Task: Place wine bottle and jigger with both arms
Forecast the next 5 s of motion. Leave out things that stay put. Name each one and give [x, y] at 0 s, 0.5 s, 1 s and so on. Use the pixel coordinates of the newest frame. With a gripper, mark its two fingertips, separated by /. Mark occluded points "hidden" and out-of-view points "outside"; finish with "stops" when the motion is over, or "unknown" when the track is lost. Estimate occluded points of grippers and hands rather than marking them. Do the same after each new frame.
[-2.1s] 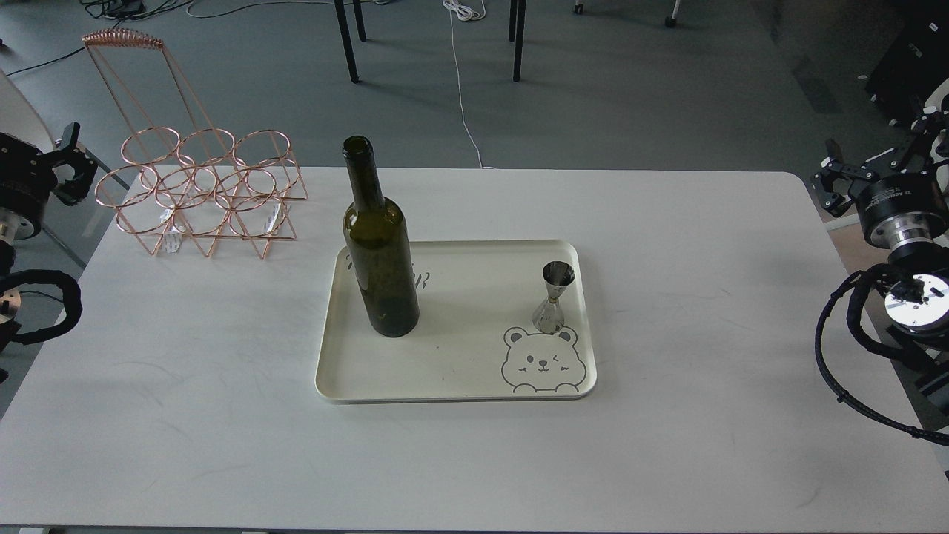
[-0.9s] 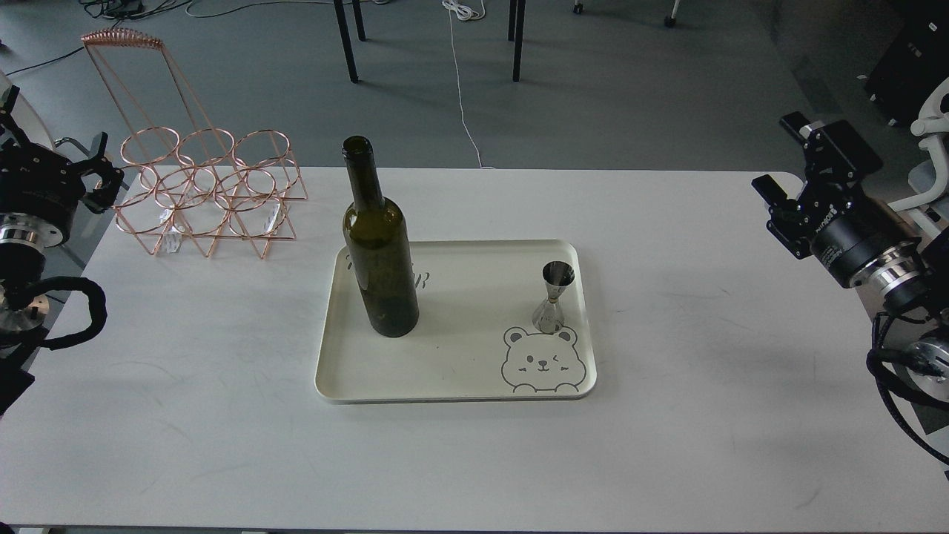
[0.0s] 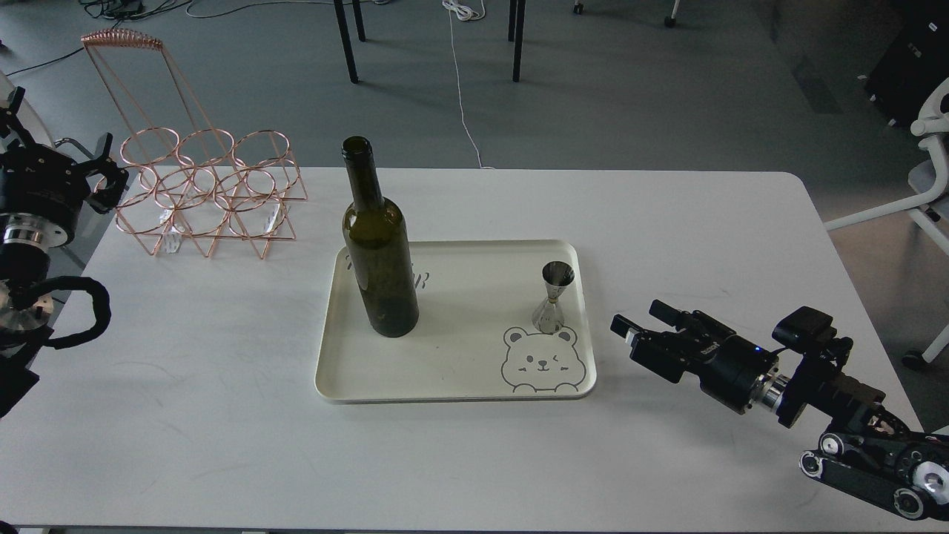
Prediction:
steel jigger: [553, 297] [553, 297] [553, 297] [553, 297] [552, 298] [554, 295] [567, 282] [630, 234] [734, 232] [761, 263] [760, 268]
robot's left gripper: [18, 94]/[100, 132] outside/[80, 126] outside/[63, 122] outside/[61, 122] outside/[63, 122] outside/[63, 122] outside/[62, 122] outside/[56, 119] stops
robot's right gripper: [609, 327]/[643, 313] [553, 324]/[585, 301] [544, 314]/[570, 291] [534, 308]/[552, 292] [539, 306]/[548, 298] [546, 300]/[547, 300] [554, 281]/[555, 280] [625, 221]/[626, 220] [733, 234]/[734, 233] [753, 261]/[758, 260] [745, 264]/[762, 262]

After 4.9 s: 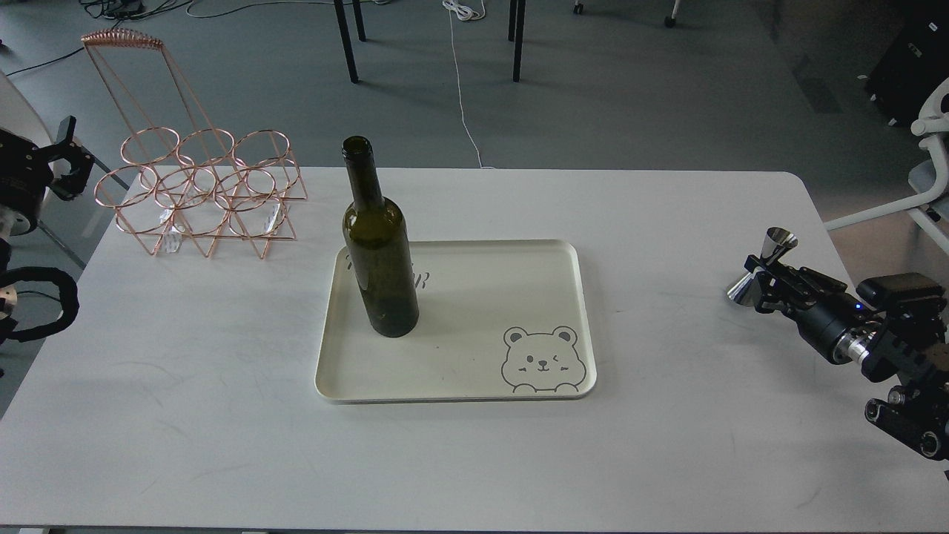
robot's left gripper: outside/[61, 115] outside/[57, 112] outside/[54, 110] outside/[34, 106] outside/[14, 90] outside/[30, 40] [213, 41]/[208, 84] [348, 204]/[312, 157] [396, 205]/[368, 165] [405, 187]/[380, 156] [398, 174]/[382, 157]
robot's right gripper: [746, 263]/[762, 262] [739, 273]/[776, 270] [762, 299]/[803, 296] [857, 147]/[898, 160] outside/[948, 4] outside/[873, 41] outside/[890, 63] stops

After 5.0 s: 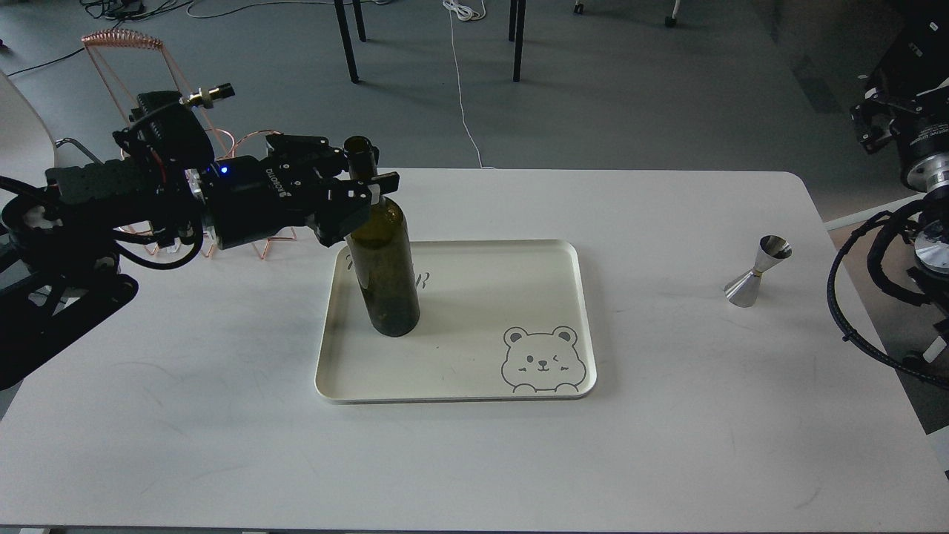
dark green wine bottle: [381, 249] [377, 231] [321, 169] [248, 109] [220, 107] [193, 105] [189, 93] [197, 104] [203, 118] [210, 131] [221, 147]
robot's left gripper: [398, 176]/[382, 157] [388, 164]/[384, 159] [299, 53]/[295, 49] outside outside outside outside outside [169, 6]/[161, 4] [181, 28]/[167, 25] [202, 40]/[177, 33]

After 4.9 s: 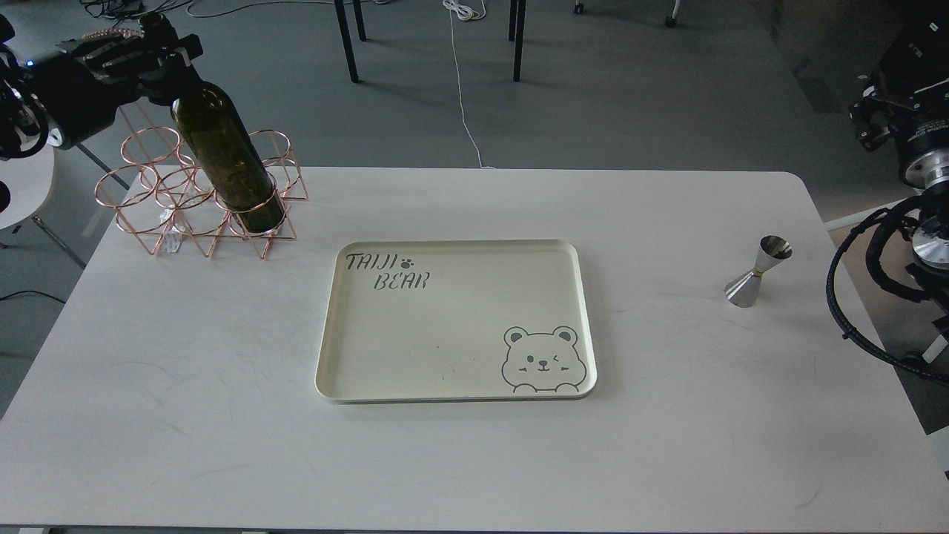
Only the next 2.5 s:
dark green wine bottle: [220, 142] [230, 168] stops
robot's left gripper: [198, 38]/[177, 32] [209, 47]/[161, 35] outside outside outside/[1, 85] outside/[65, 156]
robot's right gripper: outside/[885, 66] outside/[884, 67] outside/[882, 63] outside/[922, 65] outside/[919, 77] outside/[882, 141]

